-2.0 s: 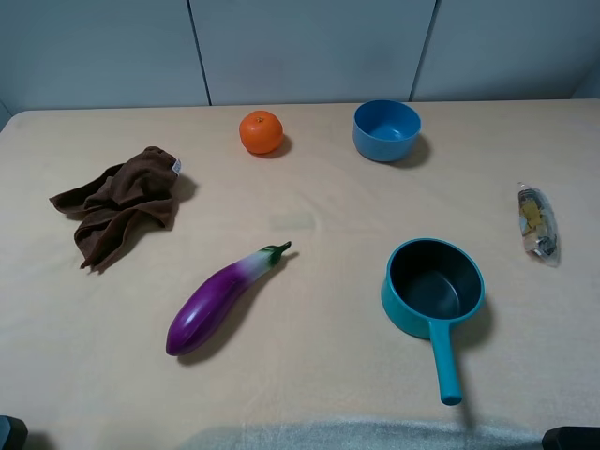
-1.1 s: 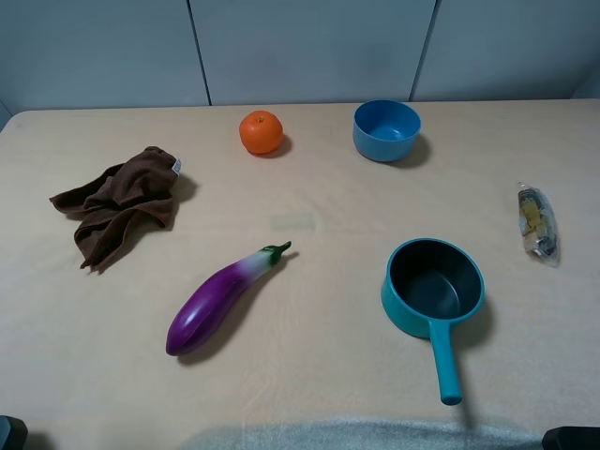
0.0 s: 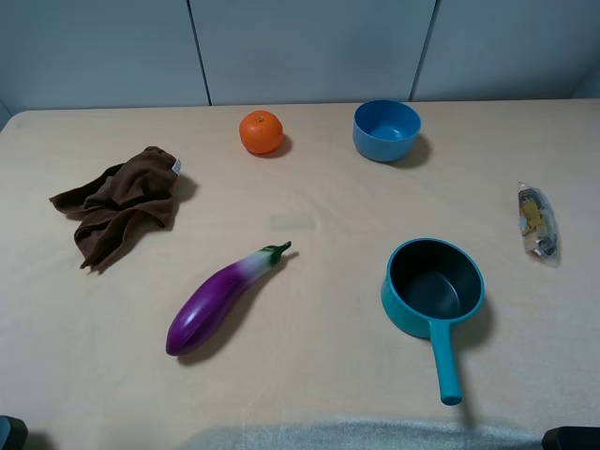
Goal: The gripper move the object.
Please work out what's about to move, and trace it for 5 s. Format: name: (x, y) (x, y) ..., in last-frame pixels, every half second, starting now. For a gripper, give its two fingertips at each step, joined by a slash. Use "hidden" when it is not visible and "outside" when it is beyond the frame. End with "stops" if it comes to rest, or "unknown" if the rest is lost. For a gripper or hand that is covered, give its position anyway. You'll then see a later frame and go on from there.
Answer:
black robot gripper: outside outside (554, 200)/(598, 190) (514, 221)/(594, 209) (485, 250)/(563, 237) (469, 269)/(541, 257) (456, 279)/(524, 269) (447, 290)/(508, 281) (446, 300)/(493, 291) (461, 296)/(483, 291) (468, 294)/(479, 292)

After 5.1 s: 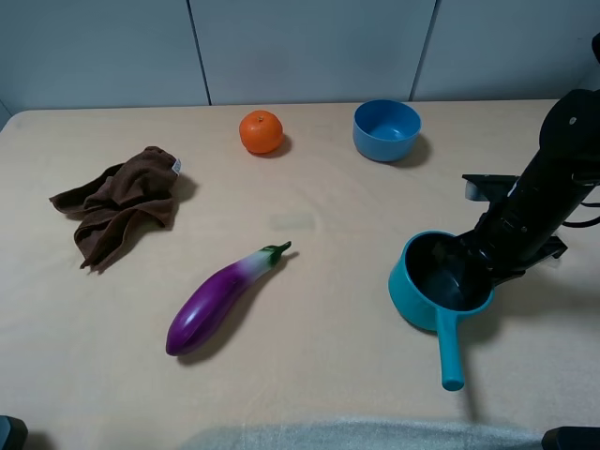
teal saucepan with handle: (441, 290) (447, 279) (456, 262) (464, 212) (468, 158) (476, 126) (475, 111) (473, 114) (472, 119) (473, 120) (469, 129)
black robot gripper: (468, 294)/(479, 292) (476, 287)/(488, 284) (487, 271)/(499, 268) (495, 218)/(507, 215) (498, 164)/(509, 161) (502, 132)/(514, 129) (499, 119)/(509, 117) (496, 122)/(506, 120) (494, 128)/(504, 126) (492, 128)/(506, 126) (480, 136)/(504, 135)

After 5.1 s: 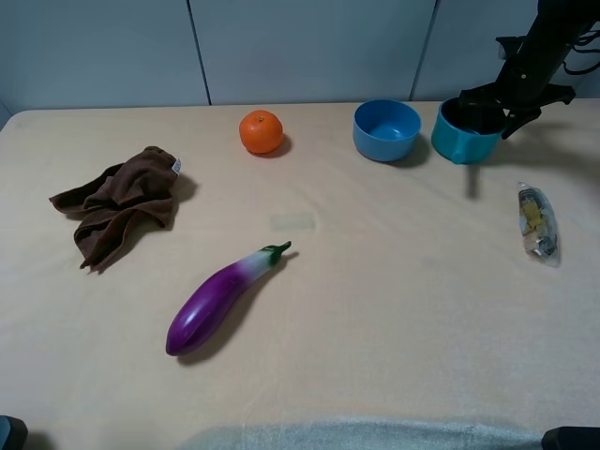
black robot gripper: (478, 138)/(503, 137) (476, 130)/(522, 127) (480, 118)/(540, 115) (491, 93)/(559, 93) (502, 67)/(577, 72) outside outside outside outside outside outside

